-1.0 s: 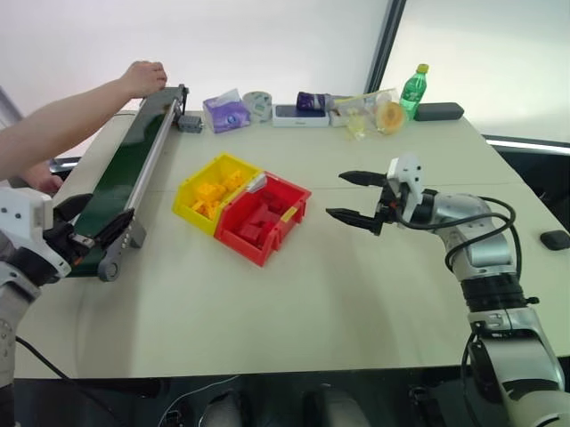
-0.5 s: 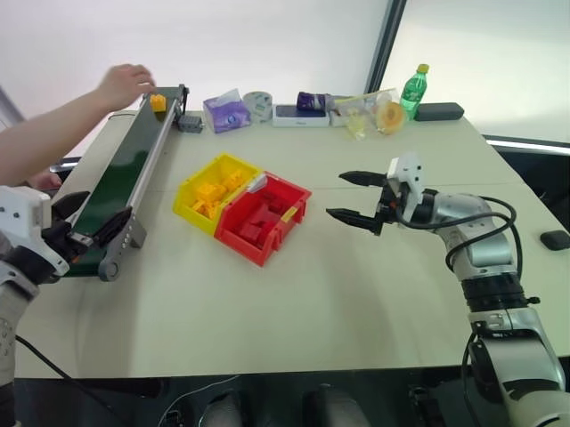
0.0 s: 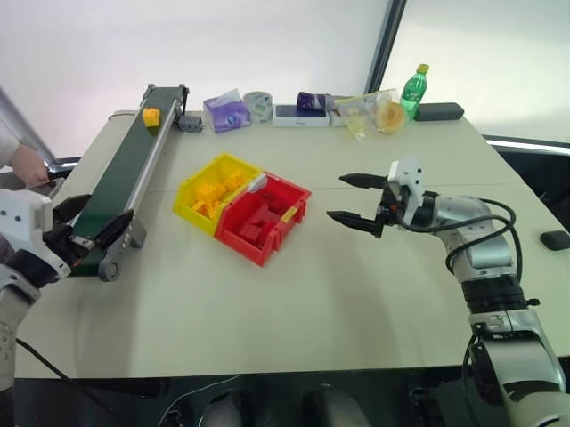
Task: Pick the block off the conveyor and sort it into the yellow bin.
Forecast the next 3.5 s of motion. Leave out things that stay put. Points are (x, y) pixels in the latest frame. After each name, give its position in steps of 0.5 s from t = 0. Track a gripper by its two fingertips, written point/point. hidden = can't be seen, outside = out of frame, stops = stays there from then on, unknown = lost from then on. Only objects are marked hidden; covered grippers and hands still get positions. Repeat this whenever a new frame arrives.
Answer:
yellow toy block: (151, 117) (142, 134) (134, 153) (122, 177) (110, 200) (94, 231) (102, 195) (223, 177)
left gripper: (91, 195)/(134, 211) (48, 212)/(101, 215) (37, 252)/(93, 248) (48, 240)/(103, 236) (59, 228)/(114, 223) (71, 229)/(118, 230) (88, 193)/(116, 193) (210, 175)/(232, 178)

